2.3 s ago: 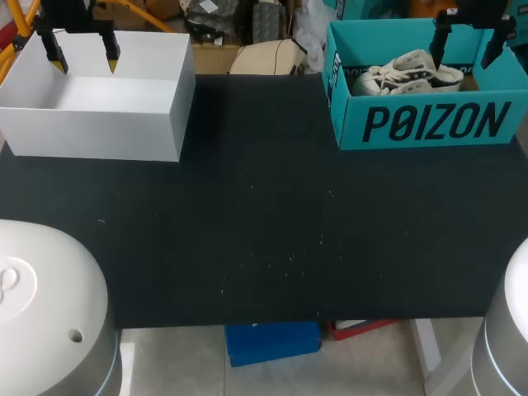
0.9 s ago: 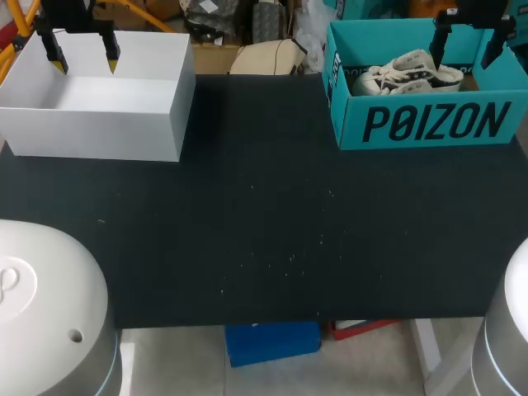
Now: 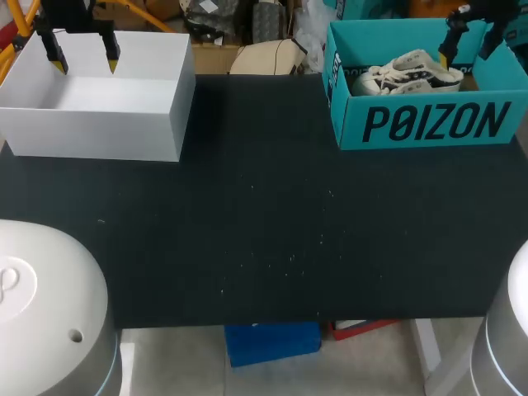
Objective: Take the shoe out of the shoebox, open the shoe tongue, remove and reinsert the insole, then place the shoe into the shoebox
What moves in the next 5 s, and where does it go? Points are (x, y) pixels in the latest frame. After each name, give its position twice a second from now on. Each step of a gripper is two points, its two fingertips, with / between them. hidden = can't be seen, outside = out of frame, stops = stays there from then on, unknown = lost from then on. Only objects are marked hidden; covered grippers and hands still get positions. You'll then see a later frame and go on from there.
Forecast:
black and white canvas sneaker: (408, 92) (408, 92) (408, 92) (408, 92) (408, 92) (408, 92) (408, 92) (408, 92) (416, 90) (427, 68) (424, 48)
robot's right gripper: (445, 68)/(479, 59) (453, 77)/(470, 56) (443, 76)/(441, 49) (438, 70)/(431, 58) (428, 85)/(421, 74) (420, 92)/(414, 83) (413, 104)/(408, 97) (410, 107)/(407, 102) (413, 97)/(413, 97) (427, 62)/(427, 62) (425, 31)/(425, 30)

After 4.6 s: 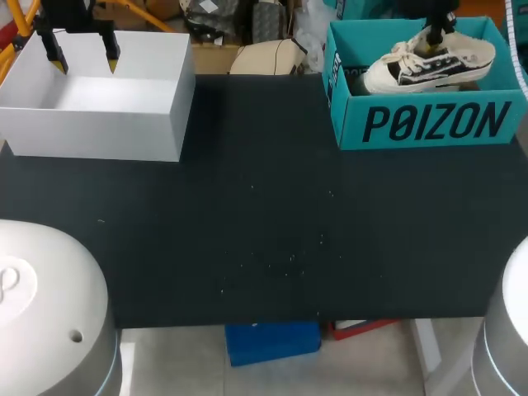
black and white canvas sneaker: (429, 63) (423, 44) (367, 94) (310, 143) (275, 186) (268, 207) stops
robot's right gripper: (428, 52)/(428, 52) (422, 30)/(422, 29) (380, 70)/(380, 70) (316, 127)/(316, 127) (273, 174)/(273, 174) (270, 190)/(270, 179) (267, 171)/(270, 135) (296, 179)/(293, 143) (306, 181)/(300, 144) (314, 190)/(312, 151) (327, 205)/(326, 169)

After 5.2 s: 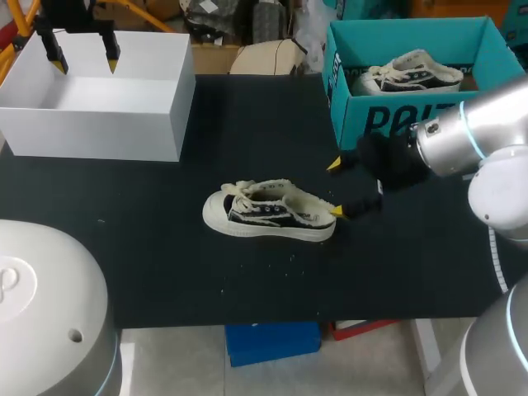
robot's left gripper: (67, 70)/(110, 70) (67, 70)/(110, 70) (67, 70)/(110, 70) (67, 70)/(110, 70) (67, 70)/(110, 70) (67, 70)/(110, 70) (67, 70)/(110, 70) (67, 70)/(110, 70) (68, 70)/(110, 70) (146, 88)/(190, 79) (149, 93)/(193, 84)
robot's right gripper: (329, 212)/(328, 176) (325, 226)/(328, 190) (319, 232)/(322, 197) (313, 236)/(316, 202) (306, 238)/(312, 205) stops

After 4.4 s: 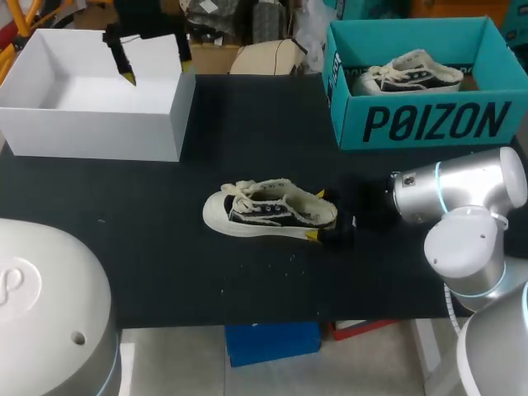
robot's left gripper: (133, 81)/(178, 72) (149, 93)/(193, 84) (149, 94)/(193, 84) (192, 124)/(238, 123) (233, 154)/(279, 160) (248, 177)/(291, 188) (258, 187)/(298, 201) (255, 195)/(292, 211) (264, 201)/(279, 208) (274, 197)/(275, 197) (265, 181)/(266, 181)

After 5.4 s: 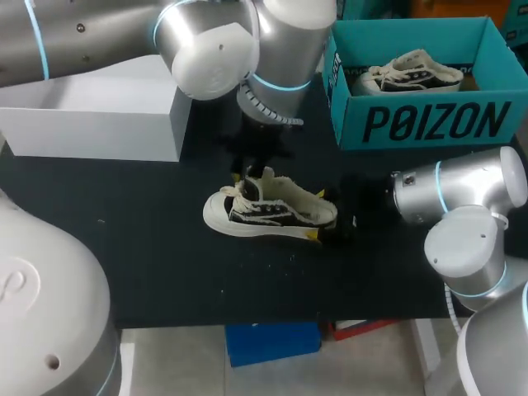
robot's left gripper: (239, 180)/(245, 181) (194, 176)/(226, 180) (171, 188)/(207, 191) (180, 170)/(207, 170) (232, 145)/(233, 145) (245, 142)/(245, 142) (248, 143)/(248, 143) (282, 150)/(282, 150) (292, 168)/(292, 168) (289, 191)/(289, 191) (284, 208)/(284, 208)

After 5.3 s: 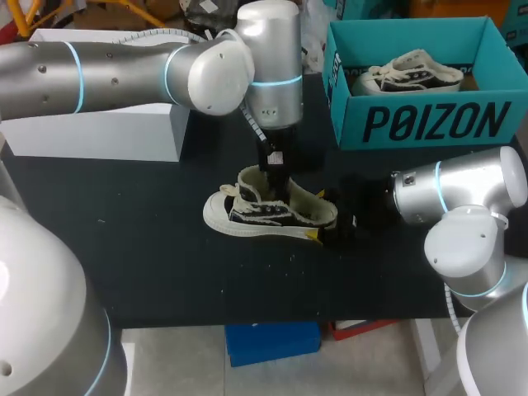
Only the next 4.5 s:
robot's left gripper: (285, 219)/(285, 219) (286, 226)/(286, 226) (287, 230)/(287, 230) (288, 223)/(287, 231) (281, 223)/(281, 232) (274, 221)/(274, 233) (270, 214)/(269, 227) (266, 210)/(266, 225) (272, 220)/(271, 226) (277, 224)/(277, 225)

